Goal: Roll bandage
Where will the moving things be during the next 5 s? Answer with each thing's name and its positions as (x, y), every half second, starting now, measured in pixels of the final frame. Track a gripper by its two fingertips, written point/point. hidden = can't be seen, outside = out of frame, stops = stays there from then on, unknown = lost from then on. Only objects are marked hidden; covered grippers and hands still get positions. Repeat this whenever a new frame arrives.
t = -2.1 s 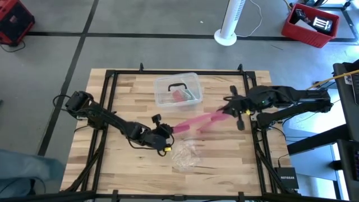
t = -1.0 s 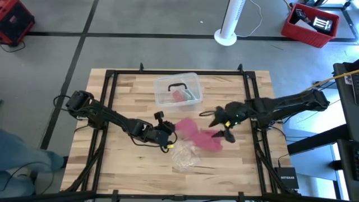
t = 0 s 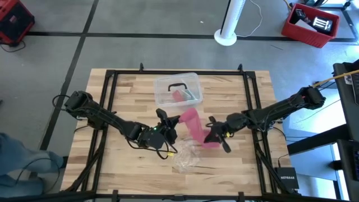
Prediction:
pink bandage: (197, 128) (197, 125) (200, 136) (204, 141) (205, 134) (210, 128) (207, 128) (204, 130) (200, 128) (195, 126) (194, 126)
robot's left gripper: (180, 116)/(180, 116) (178, 114)/(178, 114) (184, 131)/(184, 132) (188, 132)/(188, 133) (186, 124)/(186, 125) (187, 120)/(187, 120) (187, 133)/(187, 134) (185, 141)/(185, 141) (183, 123)/(183, 124) (181, 118)/(181, 119) (181, 117)/(181, 117)
robot's right gripper: (204, 143)/(203, 142) (209, 144)/(208, 144) (211, 125)/(210, 118) (211, 133)/(208, 127) (218, 143)/(214, 137) (223, 137)/(217, 130) (217, 93)/(218, 86) (218, 117)/(219, 108) (218, 117)/(216, 105) (205, 118)/(203, 108) (202, 120)/(199, 110)

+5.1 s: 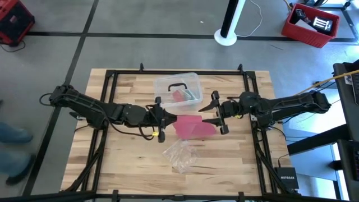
pink bandage: (194, 126) (197, 127) (200, 128) (201, 133) (200, 137) (198, 132) stops
robot's left gripper: (180, 117)/(181, 118) (180, 116)/(180, 116) (174, 110)/(175, 115) (178, 115)/(178, 123) (186, 120)/(187, 128) (188, 123)/(188, 130) (190, 130)/(190, 130) (191, 126)/(191, 129) (183, 117)/(183, 126) stops
robot's right gripper: (200, 120)/(198, 111) (196, 119)/(195, 114) (206, 114)/(206, 113) (218, 128)/(218, 127) (207, 123)/(207, 122) (206, 120)/(206, 119) (207, 117)/(207, 117) (207, 118)/(207, 117) (206, 120)/(205, 120) (204, 121)/(203, 120) (203, 118)/(203, 117)

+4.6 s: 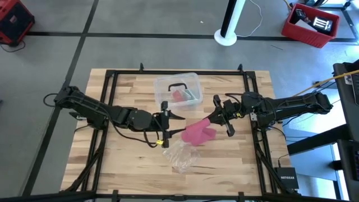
pink bandage: (198, 132) (197, 131) (197, 131) (195, 131) (192, 125) (191, 115) (189, 105) (188, 101) (188, 100) (188, 100) (184, 101)
robot's left gripper: (185, 119)/(186, 128) (184, 117)/(185, 126) (185, 117)/(186, 126) (185, 119)/(186, 121) (181, 108)/(181, 109) (177, 89)/(177, 90) (177, 88)/(178, 88) (177, 88)/(178, 88) (177, 88)/(178, 88) (172, 79)/(173, 80) (174, 81)/(174, 82)
robot's right gripper: (204, 120)/(203, 119) (203, 119)/(203, 118) (202, 119)/(202, 118) (199, 121)/(198, 119) (214, 112)/(214, 106) (206, 121)/(205, 115) (198, 124)/(198, 116) (193, 128)/(192, 120) (186, 120)/(188, 113) (187, 125)/(187, 125) (189, 127)/(189, 123)

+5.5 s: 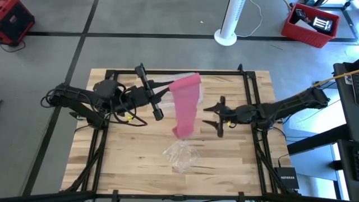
pink bandage: (186, 104) (185, 105) (186, 107) (185, 114) (188, 110) (191, 107) (200, 122) (210, 123) (212, 109) (208, 103) (201, 116)
robot's left gripper: (174, 82)/(175, 83) (174, 82)/(175, 83) (175, 84)/(176, 85) (176, 96)/(176, 97) (174, 86)/(174, 87) (173, 73)/(173, 73) (176, 83)/(176, 83) (184, 98)/(184, 98) (192, 126)/(192, 126) (192, 134)/(192, 134) (195, 144)/(195, 144)
robot's right gripper: (202, 121)/(203, 111) (193, 119)/(195, 110) (185, 122)/(186, 113) (182, 124)/(182, 121) (188, 133)/(188, 133) (201, 149)/(201, 149) (211, 156)/(211, 155) (221, 136)/(221, 135) (222, 89)/(222, 89) (212, 63)/(212, 63) (195, 93)/(196, 92)

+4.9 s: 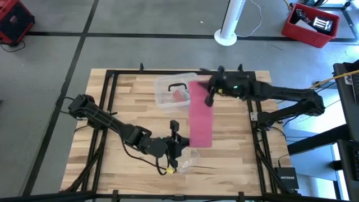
pink bandage: (201, 114) (201, 121) (202, 122) (203, 116) (204, 124) (203, 128) (202, 127) (202, 128) (201, 130) (197, 133) (194, 136)
robot's right gripper: (198, 83)/(198, 82) (197, 113)/(199, 106) (195, 109)/(199, 99) (207, 105)/(210, 93) (206, 124)/(208, 114) (210, 123)/(211, 114) (209, 124)/(208, 116) (204, 126)/(205, 115) (199, 114)/(200, 101) (204, 125)/(204, 111) (209, 133)/(207, 119)

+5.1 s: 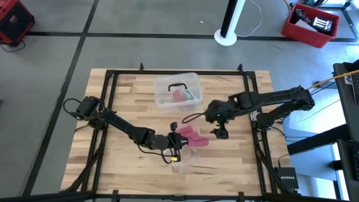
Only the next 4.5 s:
pink bandage: (193, 137) (195, 137) (195, 133) (195, 127) (196, 123) (199, 123) (200, 119) stops
robot's left gripper: (192, 140)/(192, 140) (192, 139)/(192, 139) (193, 128)/(193, 128) (194, 123)/(194, 123) (192, 118)/(192, 119) (193, 114)/(193, 114) (192, 101)/(192, 102) (191, 96)/(191, 97) stops
robot's right gripper: (211, 133)/(210, 119) (200, 142)/(198, 127) (215, 131)/(214, 114) (219, 125)/(220, 109) (218, 126)/(219, 110) (217, 128)/(217, 113) (212, 133)/(213, 119) (208, 143)/(208, 131) (200, 134)/(203, 122) (196, 130)/(199, 122)

